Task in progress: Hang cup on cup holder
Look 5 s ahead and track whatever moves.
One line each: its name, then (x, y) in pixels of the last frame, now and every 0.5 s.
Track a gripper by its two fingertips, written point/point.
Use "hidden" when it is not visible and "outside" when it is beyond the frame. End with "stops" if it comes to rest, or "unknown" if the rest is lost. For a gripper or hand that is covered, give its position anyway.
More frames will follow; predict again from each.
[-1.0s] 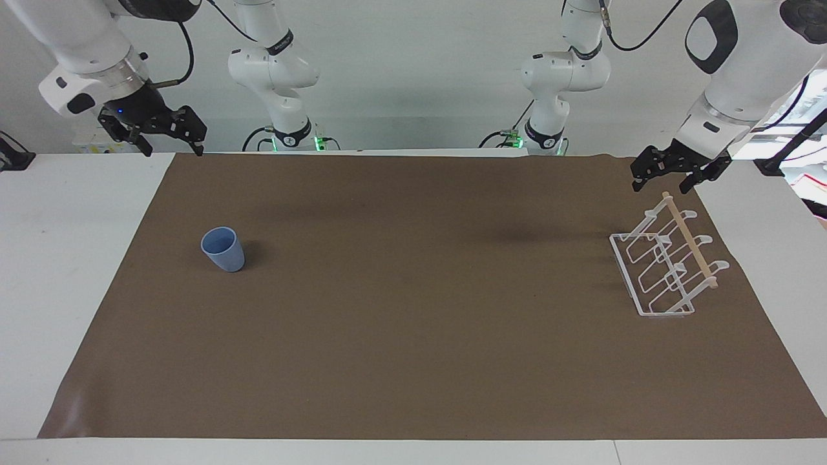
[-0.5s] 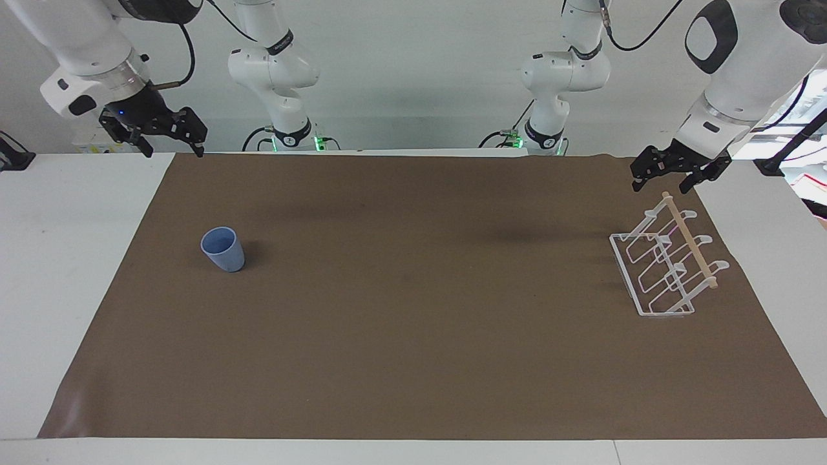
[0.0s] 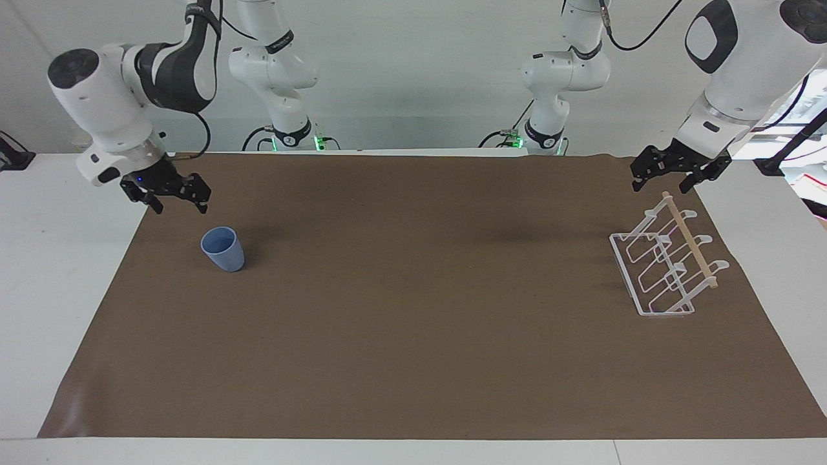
blue cup: (224, 249) (224, 249) (224, 249) (238, 242) (330, 202) (420, 171) (464, 165) (464, 165) (464, 166) (460, 171) (458, 171)
robot's left gripper: (640, 186)/(684, 188) (640, 186)/(684, 188) (639, 186)/(683, 188) (640, 187)/(684, 188) (635, 193)/(674, 186) (556, 188)/(580, 166) (521, 172)/(521, 138) (508, 179)/(503, 145) (471, 189)/(470, 155) (453, 194)/(454, 167) (449, 193)/(450, 166)
robot's right gripper: (163, 211)/(204, 211) (178, 249)/(215, 247) (197, 250)/(215, 249) (219, 245)/(221, 245) (316, 205)/(318, 204) (414, 177)/(415, 176) (451, 172)/(452, 171) (449, 173)/(450, 172) (449, 174)/(450, 173) (444, 178)/(445, 177) (445, 180)/(450, 177)

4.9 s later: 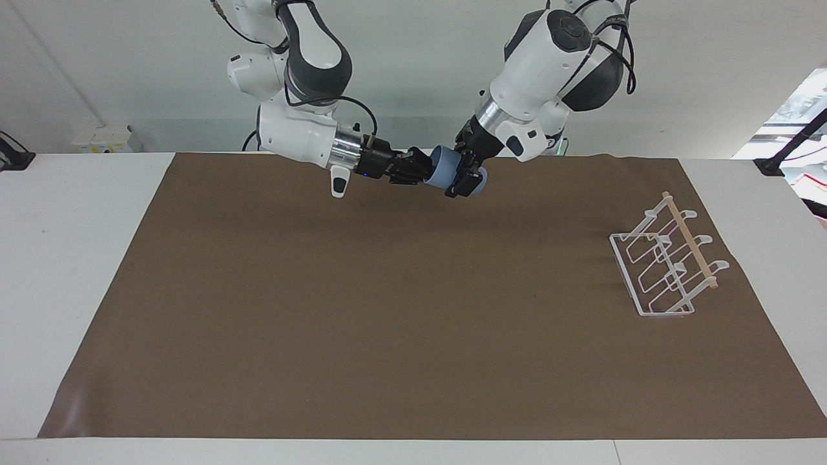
blue cup: (457, 171) (473, 178) (528, 196) (606, 213) (659, 227) (685, 244) (693, 255) (684, 264) (672, 275) (665, 282) (665, 282)
robot's left gripper: (451, 194)/(452, 167) (462, 199)/(462, 173) (517, 216)/(519, 189) (603, 235)/(607, 206) (680, 247)/(680, 215) (715, 268)/(707, 235) (716, 271)/(707, 239) (705, 281)/(697, 250) (694, 297)/(690, 258) (701, 290)/(697, 249) (708, 256)/(720, 216)
robot's right gripper: (443, 180)/(446, 177) (414, 184)/(429, 171) (288, 204)/(309, 191) (204, 181)/(248, 176) (161, 142)/(211, 144) (162, 149)/(211, 151) (158, 154)/(208, 154) (152, 145)/(203, 147) (144, 145)/(194, 148) stops

